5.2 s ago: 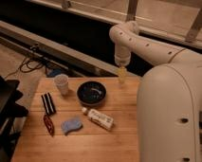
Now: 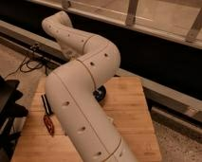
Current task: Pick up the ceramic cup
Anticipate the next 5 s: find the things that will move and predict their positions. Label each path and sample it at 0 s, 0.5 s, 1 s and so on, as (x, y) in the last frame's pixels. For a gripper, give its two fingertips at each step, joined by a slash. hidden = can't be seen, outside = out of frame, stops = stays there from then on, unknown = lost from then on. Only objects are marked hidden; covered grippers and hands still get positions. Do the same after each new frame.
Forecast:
robot's right gripper: (80, 75)/(80, 65) (80, 74)/(80, 72) (81, 74)/(81, 71) (82, 74)/(82, 71) (82, 74)/(82, 71) (78, 78)/(78, 66) (68, 83)/(70, 67) (68, 83)/(69, 67) (68, 85)/(70, 69) (68, 90)/(71, 75) (66, 90)/(67, 74)

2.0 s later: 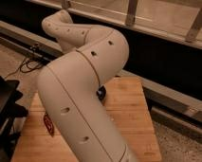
robot's right gripper: (82, 74)/(82, 71) (78, 78)/(78, 66) (68, 83)/(70, 67) (68, 83)/(69, 67) (68, 85)/(70, 69) (68, 90)/(71, 75) (66, 90)/(67, 74) (60, 90)/(61, 74) (58, 96)/(57, 81) (57, 92)/(56, 85) (55, 87)/(55, 86)

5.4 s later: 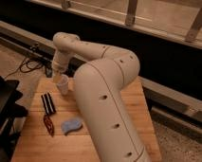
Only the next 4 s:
translucent white cup: (62, 84) (62, 84) (62, 84) (62, 84) (62, 84) (63, 85) (60, 87) (57, 85) (56, 79)
robot's right gripper: (54, 86)/(53, 81) (56, 92)/(54, 78) (58, 94)/(56, 78) (60, 93)/(58, 78) (62, 97)/(61, 84) (62, 98)/(61, 89) (60, 89)/(59, 88) (57, 82)/(57, 82) (56, 80)/(56, 79)

